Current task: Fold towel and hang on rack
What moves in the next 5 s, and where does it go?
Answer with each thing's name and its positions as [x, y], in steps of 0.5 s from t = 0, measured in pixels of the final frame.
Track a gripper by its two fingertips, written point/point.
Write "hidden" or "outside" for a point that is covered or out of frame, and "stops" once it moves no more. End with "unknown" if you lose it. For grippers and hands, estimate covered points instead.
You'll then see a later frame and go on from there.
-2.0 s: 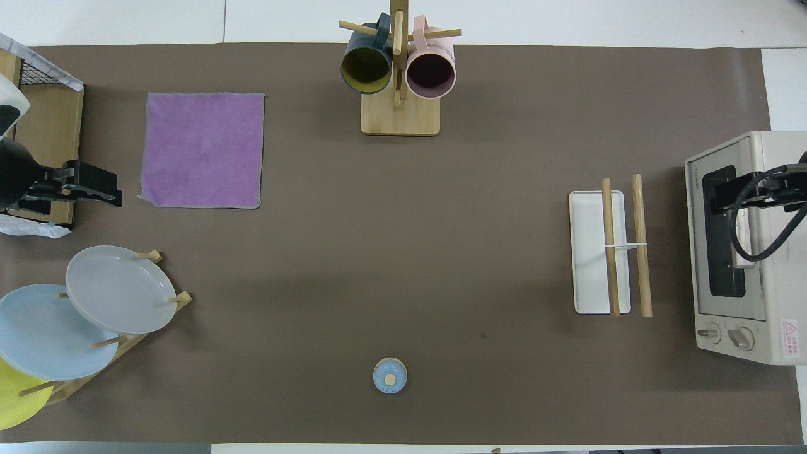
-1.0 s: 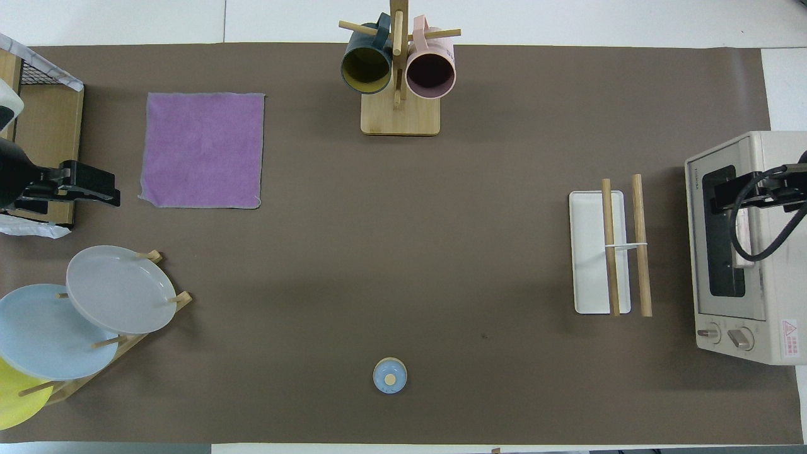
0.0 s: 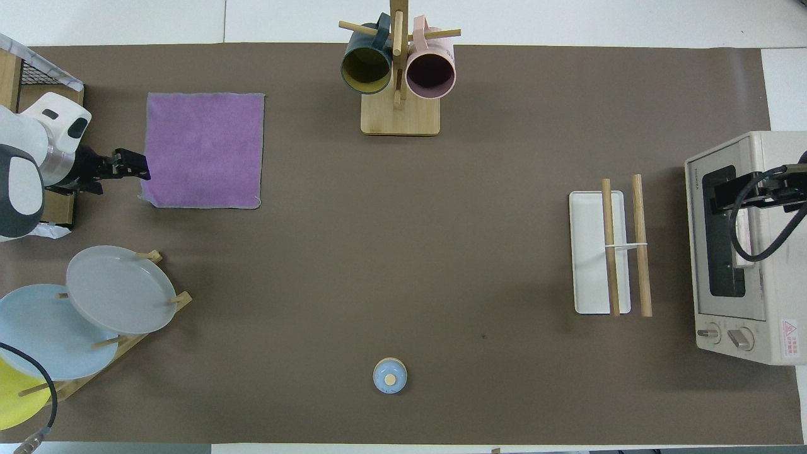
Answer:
purple and grey towel: [203, 150] [203, 150] [203, 150] [203, 150] [203, 150] [213, 149] [232, 151] [236, 157] stops
robot's left gripper: [148, 176]/[105, 190] [155, 178]/[123, 191] [151, 188]/[131, 196] [144, 192]/[143, 192] [142, 187]/[141, 187] [159, 166]/[158, 166] [243, 192]/[243, 191] [243, 201]/[211, 196] [206, 177]/[165, 182] [226, 176]/[192, 185] [228, 177]/[200, 184]

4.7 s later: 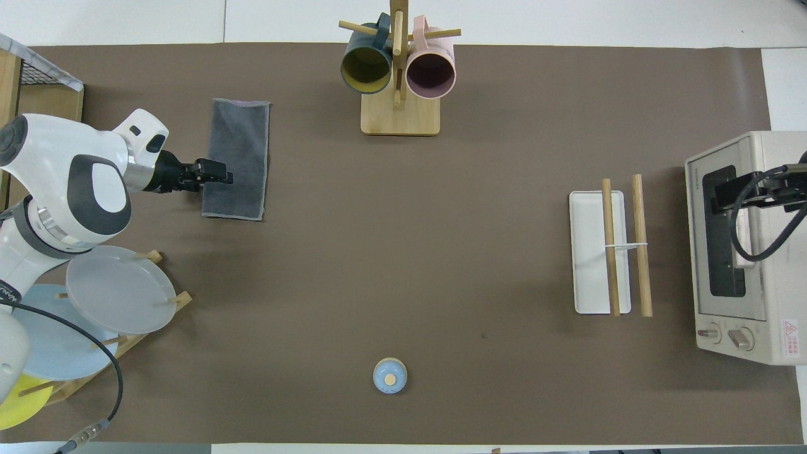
purple and grey towel: [237, 159] [237, 159] [237, 159] [237, 159] [240, 154] [251, 148] [279, 144] [304, 151] [367, 165] stops
robot's left gripper: [228, 176]/[196, 185] [228, 178]/[201, 184] [228, 178]/[208, 183] [222, 180]/[220, 181] [217, 154]/[215, 156] [233, 131]/[231, 134] [268, 123]/[268, 128] [304, 119]/[306, 124] [353, 143]/[355, 148] [363, 153]/[365, 158] [375, 161]/[378, 165]
robot's right gripper: [786, 203]/[717, 205] [786, 203]/[717, 205] [786, 203]/[717, 205] [786, 203]/[717, 205] [781, 203]/[712, 206] [737, 208]/[677, 204] [612, 222]/[568, 183] [475, 212]/[460, 144] [418, 195]/[416, 125] [411, 175]/[413, 108] [394, 169]/[398, 104]

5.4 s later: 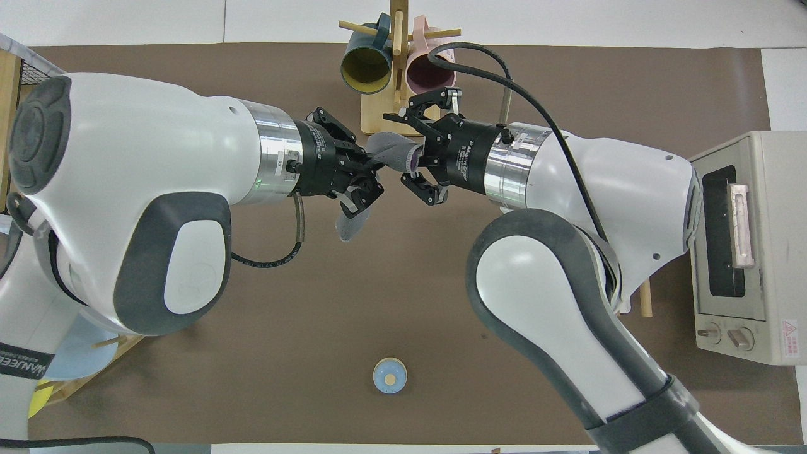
purple and grey towel: [375, 175] [372, 174] [407, 202] [472, 222] [532, 229] [573, 230] [593, 226] [604, 220] [615, 216] [617, 216] [621, 219]
robot's left gripper: [375, 160]/[377, 164] [373, 162]/[376, 167] [364, 149]/[381, 184] [322, 142]/[340, 201] [243, 135]/[245, 196] [164, 141]/[143, 193] [135, 163]/[82, 188] [121, 183]/[59, 192] [131, 197]/[68, 203] [124, 194]/[59, 199] [124, 194]/[59, 199]
robot's right gripper: [387, 147]/[389, 121] [387, 138]/[387, 137] [402, 186]/[401, 185] [493, 210]/[491, 210] [559, 225]/[558, 225] [613, 224]/[612, 224] [628, 218]/[627, 218] [649, 209]/[648, 209] [664, 210]/[663, 210] [684, 204]/[647, 213] [704, 188]/[646, 206]

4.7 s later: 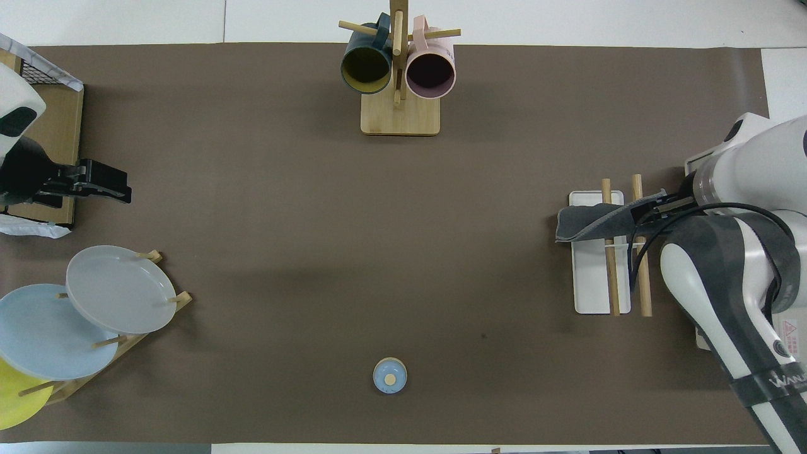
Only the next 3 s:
robot's right gripper: [696, 199]/[642, 214] [716, 184]/[654, 203] [761, 201]/[691, 218] [769, 204]/[699, 220] [771, 199]/[700, 211] [775, 199]/[705, 209] [783, 196]/[712, 206]

